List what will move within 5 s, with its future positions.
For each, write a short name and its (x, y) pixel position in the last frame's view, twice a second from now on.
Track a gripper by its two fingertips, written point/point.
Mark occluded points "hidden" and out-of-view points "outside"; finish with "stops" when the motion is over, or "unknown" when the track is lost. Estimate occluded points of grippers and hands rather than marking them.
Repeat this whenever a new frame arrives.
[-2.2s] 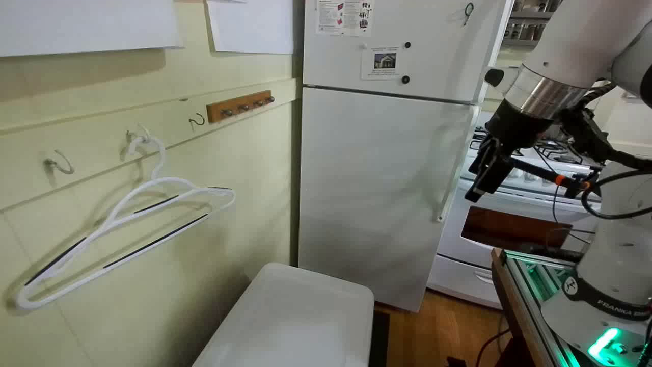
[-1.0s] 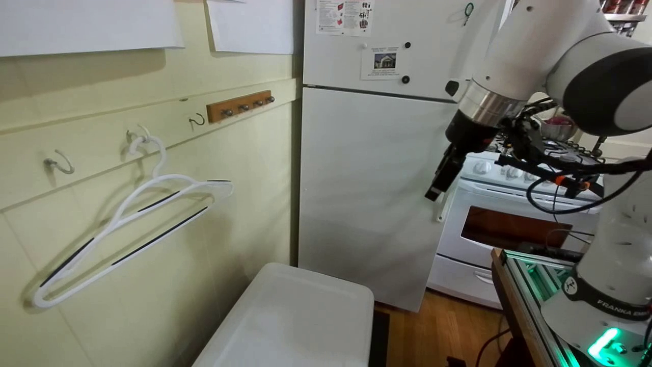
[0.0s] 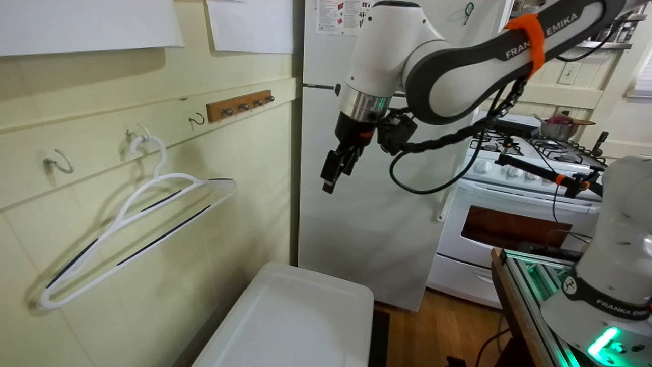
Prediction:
gripper: (346, 174)/(329, 191) (325, 175)/(304, 189) (321, 168)/(297, 179) (294, 170)/(270, 179) (269, 166)/(249, 181) (247, 156)/(228, 178) (240, 156)/(221, 179) (241, 160)/(219, 180) (238, 166)/(216, 186) (220, 170)/(203, 197) (203, 173)/(186, 204)

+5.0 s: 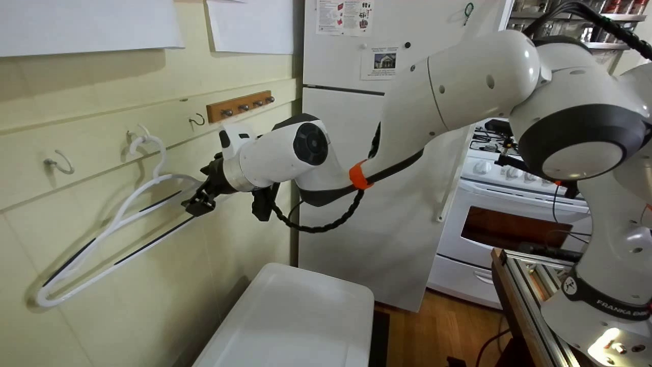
white plastic clothes hanger: (142, 220) (137, 223) (121, 210) (118, 200) (138, 203) (151, 198) (170, 187) (187, 181) (195, 177) (188, 172) (187, 178)
gripper: (203, 173)/(186, 204) (191, 175)/(175, 207) (183, 183)/(175, 200) (180, 182)/(179, 184) (183, 176)/(183, 176) (193, 175)/(193, 175) (212, 173)/(212, 173) (227, 171)/(227, 171) (230, 170)/(230, 170) (224, 160)/(224, 160) (226, 156)/(226, 156)

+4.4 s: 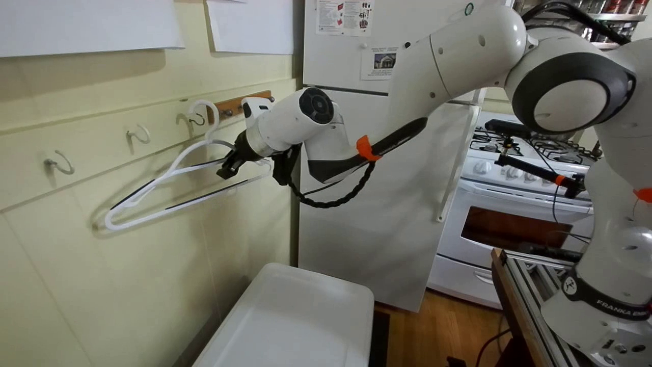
white plastic clothes hanger: (188, 171) (187, 177) (185, 183) (184, 190) (183, 199) (183, 202) (173, 189) (163, 179) (165, 173) (188, 159) (204, 157)
gripper: (224, 162)/(224, 162) (226, 156)/(226, 156) (224, 165)/(224, 165) (217, 176)/(217, 176) (219, 182)/(219, 182) (219, 186)/(219, 186) (208, 169)/(208, 169) (203, 159)/(203, 159) (214, 153)/(214, 153) (235, 144)/(235, 144) (247, 147)/(247, 147)

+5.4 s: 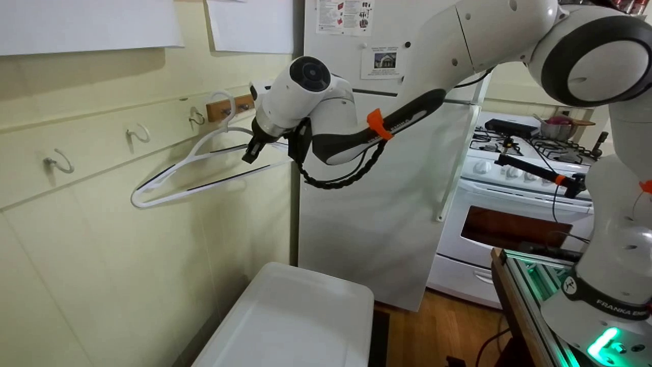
white plastic clothes hanger: (212, 156) (214, 156) (215, 156) (215, 156) (215, 156) (215, 156) (215, 156) (215, 156) (215, 156) (220, 155) (226, 154)

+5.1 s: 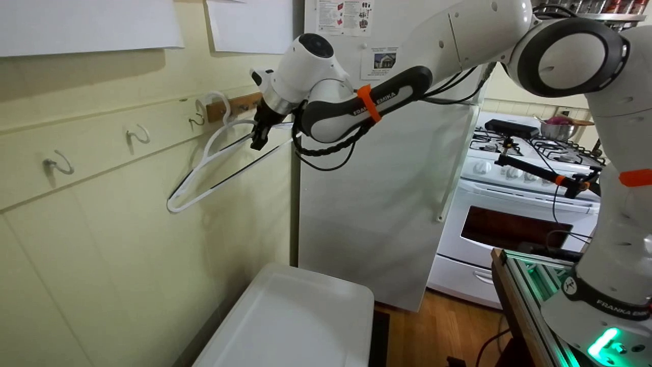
white plastic clothes hanger: (227, 154) (224, 166) (222, 172) (221, 170) (220, 167) (218, 160) (220, 158) (227, 159) (230, 156) stops
gripper: (253, 138)/(253, 138) (242, 144)/(242, 144) (241, 147)/(241, 147) (241, 141)/(241, 141) (240, 139)/(240, 139) (240, 131)/(240, 131) (243, 132)/(243, 132) (253, 139)/(253, 139) (251, 136)/(251, 136) (247, 130)/(247, 130) (247, 130)/(247, 130)

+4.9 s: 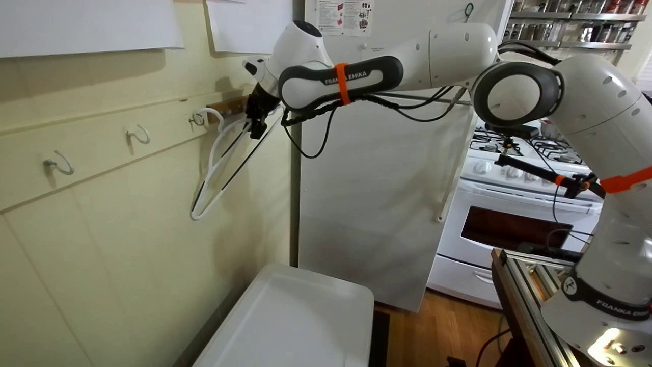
gripper: (247, 130)/(247, 130) (247, 129)/(247, 129) (246, 130)/(246, 130) (246, 129)/(246, 129) (247, 129)/(247, 129) (248, 129)/(248, 129) (249, 129)/(249, 129) (250, 128)/(250, 128) (250, 128)/(250, 128) (250, 127)/(250, 127) (248, 113)/(248, 113)

